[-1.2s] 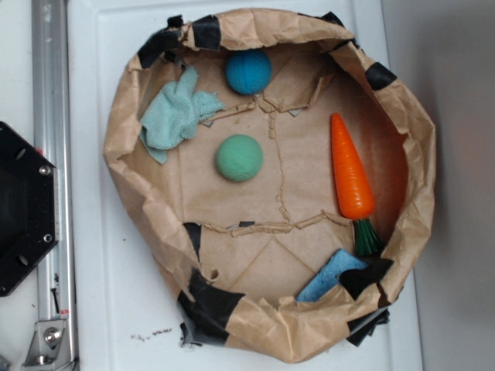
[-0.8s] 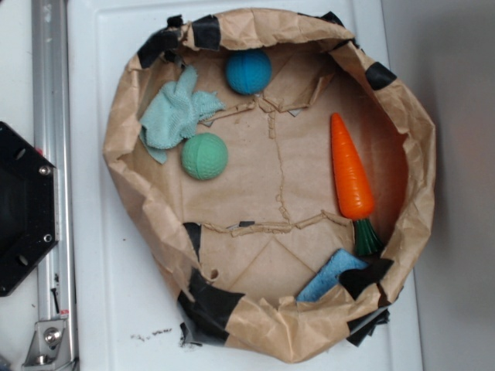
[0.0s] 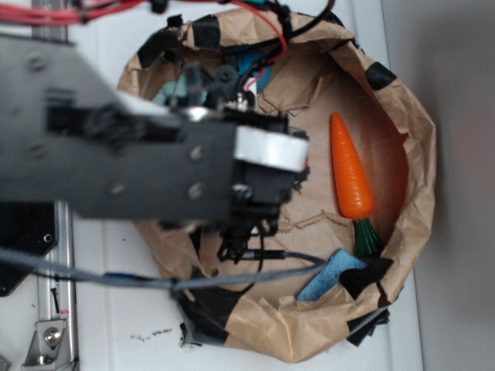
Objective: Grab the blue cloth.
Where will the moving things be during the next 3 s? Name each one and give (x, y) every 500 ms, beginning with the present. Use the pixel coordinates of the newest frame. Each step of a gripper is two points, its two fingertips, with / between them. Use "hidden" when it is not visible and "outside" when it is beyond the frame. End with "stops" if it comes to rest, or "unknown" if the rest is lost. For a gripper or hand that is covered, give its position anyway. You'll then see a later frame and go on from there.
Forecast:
light blue cloth: (175, 114) (175, 114) (175, 114) (179, 113) (190, 107) (224, 138) (261, 179)
green ball: hidden (204, 156) (204, 156) (200, 149) (210, 137) (241, 170) hidden
black robot gripper: (232, 220)/(236, 108) (216, 195)/(219, 93) (204, 185)/(209, 87) (183, 149)/(188, 83) (196, 116)/(199, 97) (235, 142)/(237, 123) (280, 172)/(282, 150)

